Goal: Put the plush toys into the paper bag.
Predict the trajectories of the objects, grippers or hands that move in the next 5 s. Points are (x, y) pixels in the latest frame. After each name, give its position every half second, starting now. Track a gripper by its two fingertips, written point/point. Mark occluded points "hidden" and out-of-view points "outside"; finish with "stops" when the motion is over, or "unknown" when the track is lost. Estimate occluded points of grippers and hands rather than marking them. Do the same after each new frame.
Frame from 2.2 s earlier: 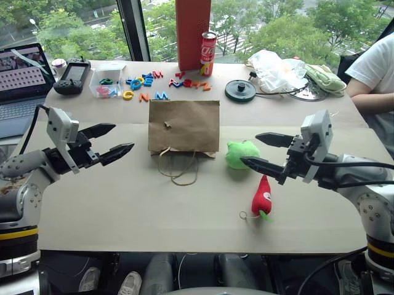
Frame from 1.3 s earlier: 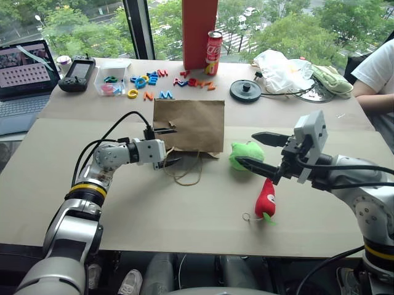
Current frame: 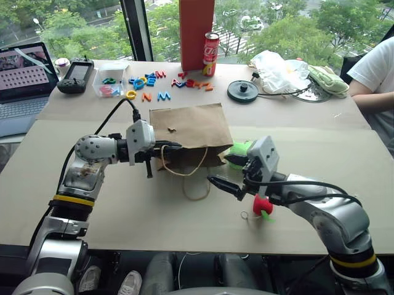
brown paper bag: (190, 137) (191, 135) (192, 133) (192, 131) (191, 128) (191, 126) (194, 126) (194, 125) stops
green plush toy: (243, 154) (243, 154) (242, 154) (241, 154) (241, 154) (242, 154) (246, 155) (249, 152) (251, 141) (232, 134) (206, 133)
left gripper: (182, 145)/(182, 147) (182, 129)/(183, 132) (183, 113)/(183, 116) (183, 104)/(183, 107) (179, 105)/(179, 108) (176, 104)/(177, 107) (179, 98)/(180, 101) stops
right gripper: (223, 157)/(207, 178) (212, 159)/(200, 172) (206, 159)/(199, 168) (207, 157)/(201, 164) (228, 147)/(215, 154) (245, 141)/(227, 150) (248, 147)/(233, 160) (252, 148)/(244, 156) (258, 139)/(251, 146) (242, 133)/(236, 141) (217, 132)/(211, 140)

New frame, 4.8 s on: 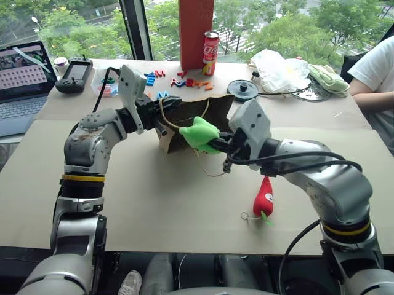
brown paper bag: (195, 123) (191, 122) (196, 129) (205, 133) (203, 128) (203, 124) (202, 123) (201, 121) stops
green plush toy: (201, 135) (214, 129) (204, 127) (215, 127) (209, 135) (208, 133) stops
red chili plush toy: (262, 199) (262, 199) (262, 199) (262, 199) (262, 199) (264, 188) (273, 134) (282, 80) (244, 81) (216, 108) (207, 122)
left gripper: (182, 98)/(182, 100) (182, 98)/(183, 101) (196, 101)/(197, 104) (195, 118)/(196, 121) (188, 116)/(189, 119) (186, 113)/(187, 116) (188, 111)/(188, 114) (189, 109)/(190, 111) (190, 107)/(191, 109) stops
right gripper: (212, 134)/(207, 143) (224, 128)/(218, 135) (212, 125)/(207, 133) (220, 114)/(213, 126) (235, 125)/(218, 143) (272, 163)/(252, 177) (272, 125)/(257, 135) (273, 88)/(262, 93) (236, 95)/(228, 99) (215, 120)/(206, 127) (221, 126)/(207, 137)

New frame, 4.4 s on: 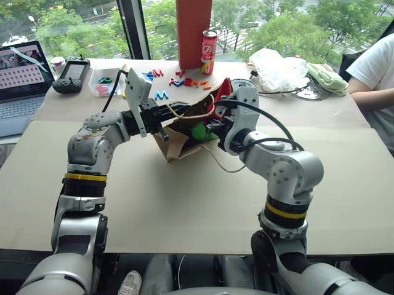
brown paper bag: (197, 122) (198, 122) (199, 122) (199, 121) (193, 118) (194, 119) (198, 123) (200, 124) (205, 132) (200, 137) (194, 138)
red chili plush toy: (218, 105) (209, 119) (199, 133) (193, 140) (190, 136) (192, 137) (197, 140) (199, 139) hidden hidden hidden
left gripper: (190, 104)/(190, 107) (190, 104)/(190, 107) (190, 104)/(190, 106) (185, 100)/(186, 102) (177, 93)/(177, 96) (181, 94)/(181, 96) (189, 95)/(189, 98) (193, 98)/(193, 100) (204, 94)/(205, 97) (199, 101)/(199, 104) (191, 104)/(193, 106)
right gripper: (214, 119)/(206, 125) (220, 125)/(206, 135) (226, 130)/(207, 144) (245, 123)/(221, 136) (257, 114)/(232, 125) (234, 130)/(211, 147) (220, 150)/(209, 161) (219, 154)/(215, 159) (239, 113)/(236, 116) (231, 117)/(228, 120) (220, 124)/(215, 128)

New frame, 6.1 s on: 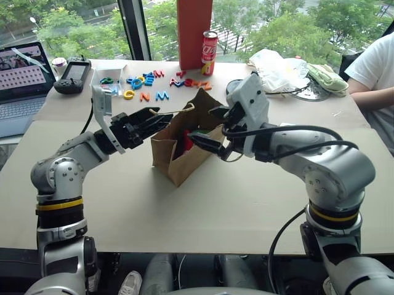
brown paper bag: (190, 137) (190, 137) (190, 137) (190, 136) (191, 134) (192, 133) (195, 134) (196, 136) (206, 150) (215, 179) (211, 176)
green plush toy: (199, 139) (199, 139) (199, 139) (199, 139) hidden hidden hidden hidden hidden hidden (225, 181)
red chili plush toy: (187, 144) (187, 144) (187, 144) (187, 144) hidden hidden hidden hidden hidden hidden (204, 175)
left gripper: (160, 108)/(174, 115) (146, 126)/(158, 132) (147, 144)/(158, 153) (153, 147)/(164, 160) (158, 147)/(172, 162) (165, 145)/(180, 158) (174, 145)/(177, 148) (176, 145)/(178, 148) (177, 153)/(179, 155) (185, 173)/(187, 176) (172, 161)/(178, 181)
right gripper: (208, 111)/(187, 135) (214, 119)/(201, 135) (196, 151)/(194, 155) (185, 161)/(184, 164) (177, 148)/(175, 151) (178, 144)/(176, 147) (189, 142)/(187, 145) (218, 126)/(217, 129) (252, 105)/(251, 108) (268, 98)/(268, 100) (274, 134)/(273, 136)

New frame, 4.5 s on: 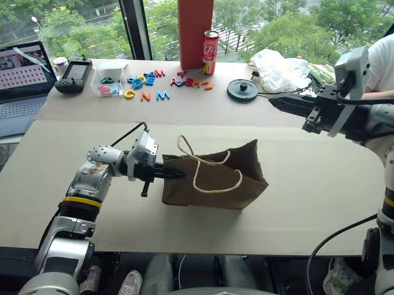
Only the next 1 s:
left gripper: (185, 173)/(187, 176) (172, 161)/(178, 181) (156, 146)/(155, 166)
right gripper: (268, 98)/(268, 100) (274, 134)/(273, 136) (273, 139)/(273, 141)

